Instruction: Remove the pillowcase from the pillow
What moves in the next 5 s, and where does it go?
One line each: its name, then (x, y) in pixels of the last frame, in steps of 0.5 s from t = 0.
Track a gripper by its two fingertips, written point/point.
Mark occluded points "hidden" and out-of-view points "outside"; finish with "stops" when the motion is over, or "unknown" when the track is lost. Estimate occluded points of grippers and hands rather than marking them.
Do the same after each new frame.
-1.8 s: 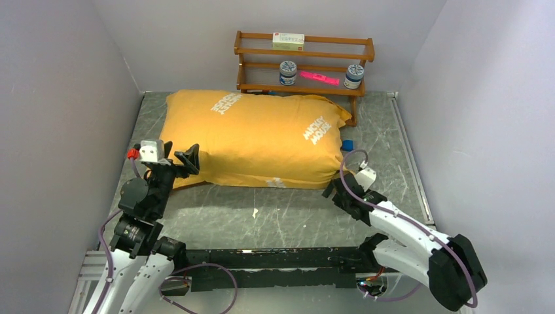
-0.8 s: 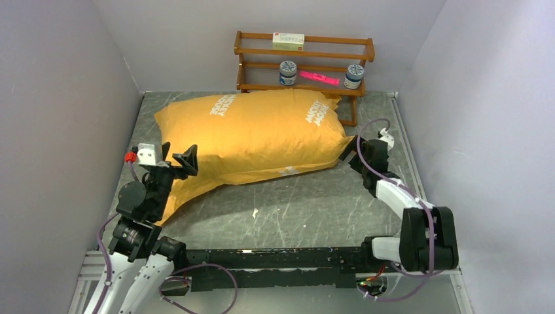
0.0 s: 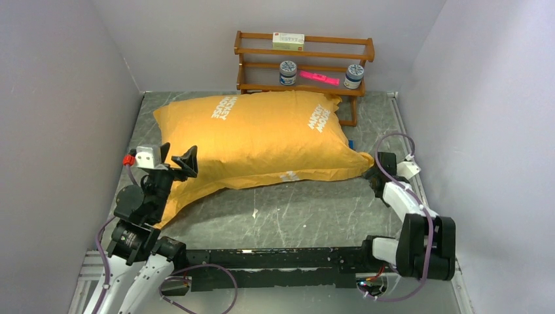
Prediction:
yellow pillowcase: (251, 143) (251, 143) (251, 143) (251, 143) (248, 144) (247, 146) (247, 147) (244, 153) (246, 163) (254, 173) (257, 175)
robot's left gripper: (170, 142)/(195, 145) (170, 143)/(195, 145) (170, 143)/(195, 145) (176, 143)/(201, 145) (186, 128)/(211, 129) (193, 100)/(216, 100) (213, 97)/(233, 100) (223, 115)/(237, 120) (226, 131)/(239, 138) (234, 147)/(247, 152) (212, 147)/(232, 152)
robot's right gripper: (372, 178)/(388, 197) (370, 172)/(385, 189) (356, 147)/(370, 163) (359, 137)/(377, 152) (323, 142)/(342, 149) (309, 157)/(325, 163) (301, 157)/(316, 165) (300, 158)/(306, 160) (309, 151)/(309, 151) (323, 134)/(323, 134) (317, 137)/(334, 135)

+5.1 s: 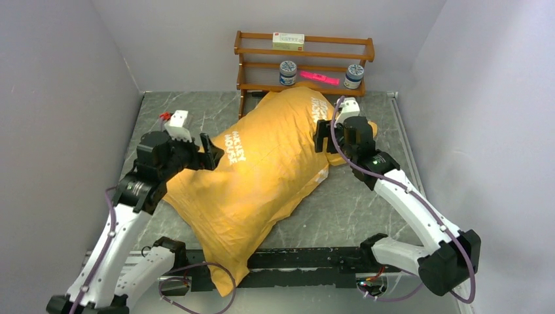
yellow pillowcase: (258, 175) (259, 174) (262, 174) (263, 173) (264, 173) (264, 173) (265, 173) (265, 173) (265, 173) (267, 171) (270, 169)
robot's left gripper: (200, 147)/(223, 151) (183, 166)/(208, 165) (182, 174)/(206, 171) (190, 172)/(213, 170) (194, 165)/(217, 163) (175, 168)/(199, 163) (172, 180)/(195, 173) (168, 183)/(192, 173) (169, 183)/(192, 174) (178, 180)/(201, 173) (186, 180)/(208, 174)
robot's right gripper: (313, 137)/(334, 134) (319, 132)/(347, 128) (327, 123)/(350, 123) (334, 125)/(334, 125) (351, 125)/(351, 125) (335, 124)/(351, 124) (274, 149)/(297, 136) (220, 199)/(237, 172) (211, 209)/(225, 181) (222, 191)/(238, 169) (245, 168)/(264, 152)

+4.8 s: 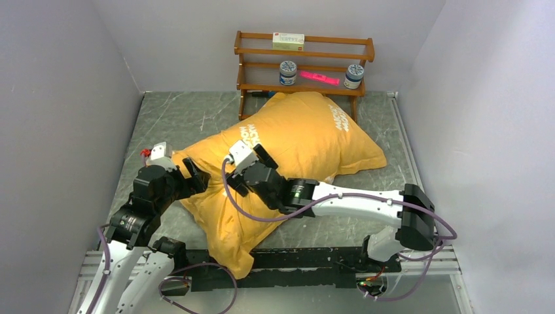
robot's left gripper: (186, 180)/(209, 174) (189, 181)/(211, 175) (193, 182)/(215, 177) (193, 182)/(215, 177) (194, 181)/(215, 177) (197, 181)/(218, 178) (198, 174)/(218, 172) (195, 166)/(218, 163) (195, 165)/(219, 163) (190, 173)/(207, 170) (178, 186)/(186, 180)
robot's right gripper: (237, 174)/(256, 156) (246, 168)/(266, 152) (233, 183)/(251, 160) (223, 183)/(241, 160) (246, 161)/(265, 145) (250, 162)/(267, 147) (247, 166)/(263, 150) (246, 167)/(262, 151) (245, 168)/(260, 152) (246, 167)/(262, 152) (252, 162)/(270, 149)

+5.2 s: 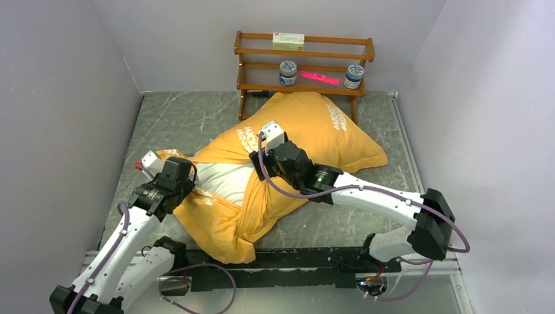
yellow pillowcase: (268, 168) (268, 170) (267, 172) (268, 172) (272, 172) (276, 172) (287, 174) (289, 175) stops
white pillow: (268, 165) (268, 165) (266, 166) (267, 166) (271, 166) (276, 166) (287, 168) stops
robot's left gripper: (180, 190)/(186, 183) (181, 188)/(189, 182) (172, 187)/(187, 178) (175, 185)/(190, 176) (177, 183)/(191, 175) (183, 181)/(197, 174) (198, 176)/(212, 172) stops
robot's right gripper: (254, 161)/(272, 149) (250, 171)/(266, 153) (287, 141)/(308, 130) (328, 123)/(350, 122) (324, 125)/(324, 125) (340, 123)/(340, 123) (363, 131)/(364, 131) (343, 121)/(361, 120) (264, 140)/(285, 125) (216, 161)/(233, 140) (217, 165)/(233, 145)

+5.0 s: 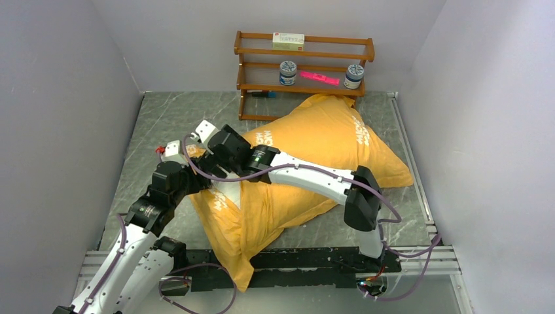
robot's left gripper: (196, 176)/(211, 173) (196, 176)/(211, 172) (195, 171)/(212, 168) (192, 153)/(217, 152) (190, 154)/(212, 155) (186, 162)/(200, 160) (199, 165)/(200, 165) (207, 170)/(207, 170) stops
robot's right gripper: (217, 165)/(233, 145) (235, 149)/(248, 137) (247, 143)/(250, 141) (246, 146)/(247, 145) (247, 146)/(248, 146) (247, 147)/(248, 146) (258, 145)/(258, 145) (251, 151)/(255, 148) (221, 168)/(232, 152) (209, 181)/(222, 163) (215, 177)/(227, 162)

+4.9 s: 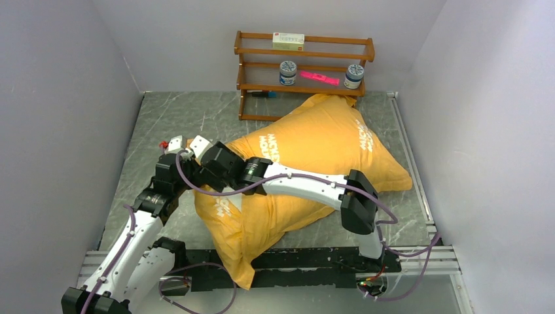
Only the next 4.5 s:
robot's left gripper: (207, 172)/(207, 172) (207, 170)/(208, 170) (214, 167)/(215, 167) (211, 168)/(212, 168) (201, 169)/(216, 165) (204, 170)/(214, 167) (204, 170)/(213, 166) (209, 175)/(210, 175) stops
robot's right gripper: (215, 178)/(227, 162) (228, 167)/(228, 167) (240, 163)/(240, 163) (240, 165)/(240, 165) (241, 164)/(241, 164) (241, 164)/(242, 164) (242, 164)/(242, 164) (236, 160)/(243, 152) (213, 172)/(222, 157) (216, 177)/(223, 163)

